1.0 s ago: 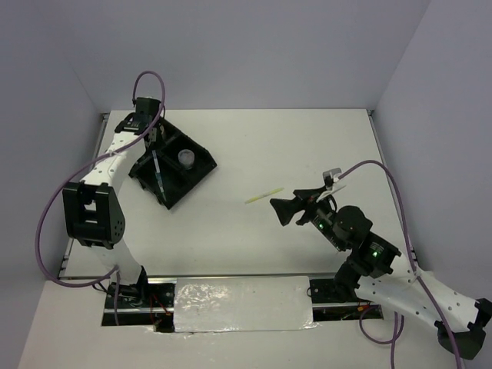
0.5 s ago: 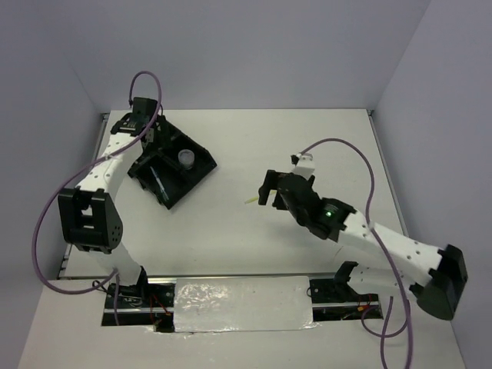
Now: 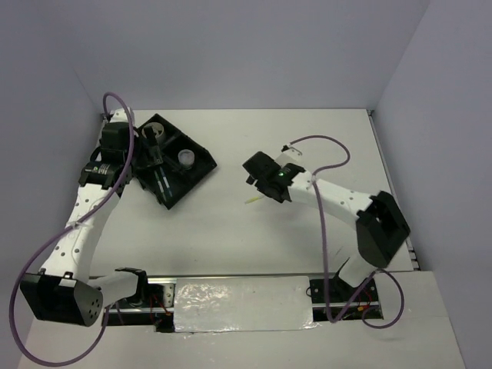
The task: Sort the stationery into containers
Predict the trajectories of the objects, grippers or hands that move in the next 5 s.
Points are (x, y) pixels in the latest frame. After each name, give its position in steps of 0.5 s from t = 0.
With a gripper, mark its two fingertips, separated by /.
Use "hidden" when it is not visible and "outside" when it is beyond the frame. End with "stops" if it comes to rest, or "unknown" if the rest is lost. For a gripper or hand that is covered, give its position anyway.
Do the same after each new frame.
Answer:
yellow pen: (264, 195) (264, 195) (264, 199) (225, 215) (214, 211) (183, 183) (162, 172) (165, 175) (165, 178) stops
robot's left gripper: (130, 159)/(157, 152) (136, 166)/(162, 160) (144, 165)/(170, 160) (211, 196)/(223, 192) (218, 192)/(219, 192) (191, 164)/(193, 163) (155, 151)/(157, 150) (141, 158)/(163, 152) (116, 153)/(144, 143) (91, 198)/(121, 185) (93, 211)/(123, 199)
robot's right gripper: (257, 179)/(277, 191) (256, 187)/(271, 198) (267, 197)/(267, 197) (222, 213)/(222, 213) (215, 212)/(215, 212) (223, 200)/(232, 197) (252, 199)/(264, 196) (266, 202)/(277, 198) (289, 193)/(314, 186) (353, 191)/(385, 189) (360, 200)/(393, 199)

